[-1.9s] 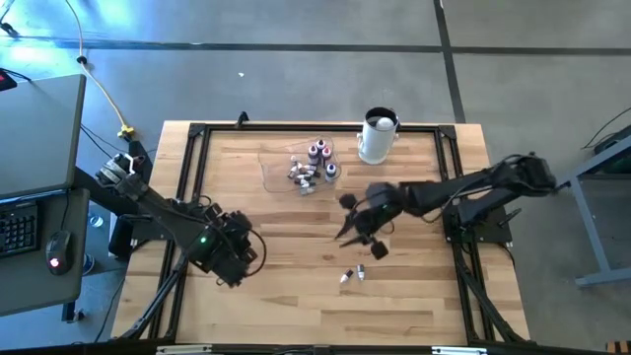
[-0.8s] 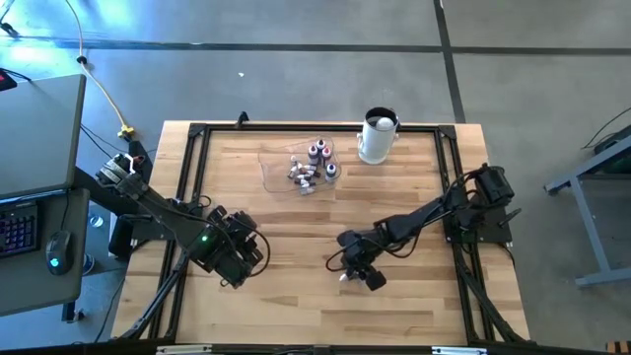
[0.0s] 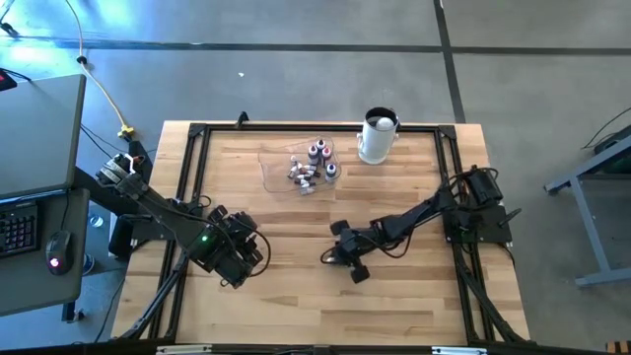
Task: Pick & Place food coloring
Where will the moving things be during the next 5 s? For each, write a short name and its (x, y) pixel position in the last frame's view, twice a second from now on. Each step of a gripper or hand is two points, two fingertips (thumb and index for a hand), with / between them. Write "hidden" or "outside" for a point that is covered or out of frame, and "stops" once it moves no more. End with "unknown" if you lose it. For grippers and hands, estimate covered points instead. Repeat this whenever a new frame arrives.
robot's right gripper: (331, 261)/(330, 257) (295, 181)/(296, 177) (300, 166)/(301, 161) (304, 198)/(304, 188) (356, 256)/(353, 246) (360, 285)/(352, 278) (363, 279)/(357, 274) (355, 282)/(350, 278) (339, 272)/(336, 266) stops

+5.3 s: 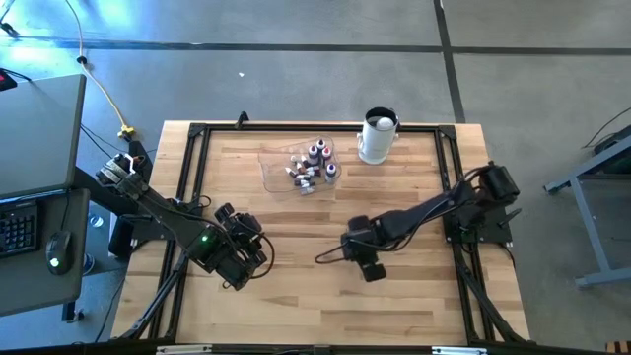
robot's left gripper: (256, 220)/(264, 232) (257, 221)/(265, 232) (257, 220)/(265, 231) (258, 220)/(266, 232) (259, 221)/(267, 232) (259, 221)/(267, 232) (258, 215)/(267, 227) (224, 181)/(233, 193) (218, 170)/(226, 180) (218, 169)/(226, 179) (224, 177)/(231, 187)
robot's right gripper: (356, 259)/(354, 253) (373, 265)/(373, 259) (371, 268)/(372, 262) (366, 266)/(365, 262) (314, 220)/(314, 215) (307, 165)/(309, 160) (299, 164)/(301, 155) (358, 187)/(358, 178) (401, 187)/(401, 181) (397, 201)/(397, 195) (394, 205)/(394, 200)

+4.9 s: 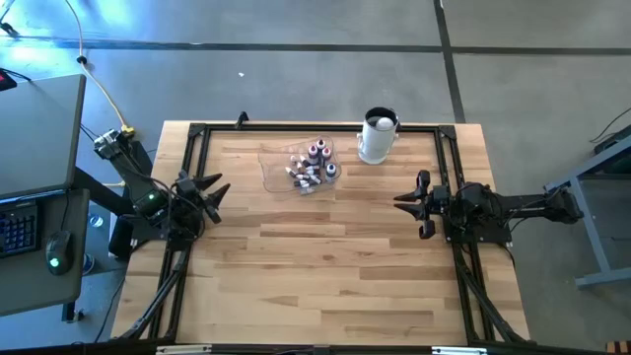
robot's left gripper: (222, 175)/(230, 184) (231, 197)/(236, 207) (228, 210)/(234, 218) (226, 218)/(230, 227) stops

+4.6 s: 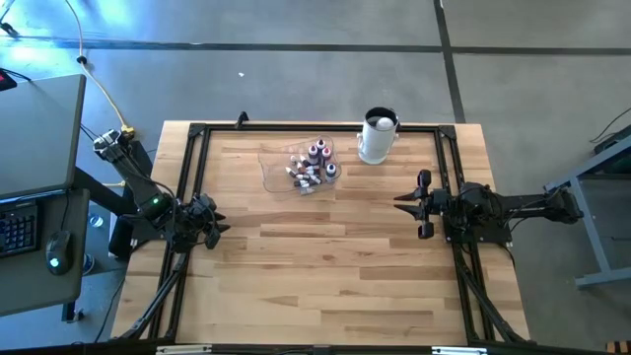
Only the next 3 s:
hand on the left: outside outside (76, 267)/(48, 246) (72, 258)/(50, 240) (70, 250)/(52, 235) stops
hand on the right: outside outside (578, 238)/(572, 234) (548, 193)/(542, 189) (491, 145)/(486, 142) (428, 70)/(422, 68) (370, 36)/(365, 35)

